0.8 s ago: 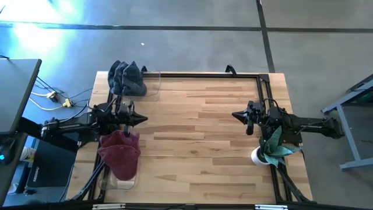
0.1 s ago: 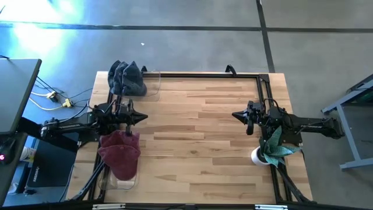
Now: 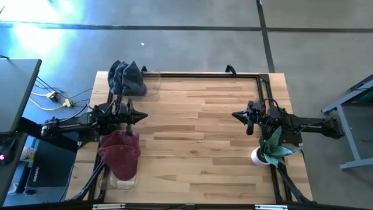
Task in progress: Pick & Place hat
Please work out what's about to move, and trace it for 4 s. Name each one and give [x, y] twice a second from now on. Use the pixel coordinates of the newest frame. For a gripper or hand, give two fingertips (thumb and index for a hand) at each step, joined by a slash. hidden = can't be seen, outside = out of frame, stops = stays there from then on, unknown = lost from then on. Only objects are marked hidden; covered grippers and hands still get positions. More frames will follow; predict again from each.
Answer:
human hand: outside outside outside outside outside [5, 173]/[0, 173] [16, 150]/[1, 154] stops
robot's right gripper: [232, 114]/[232, 114] [232, 114]/[232, 114] [232, 114]/[232, 114] [234, 123]/[234, 123] stops

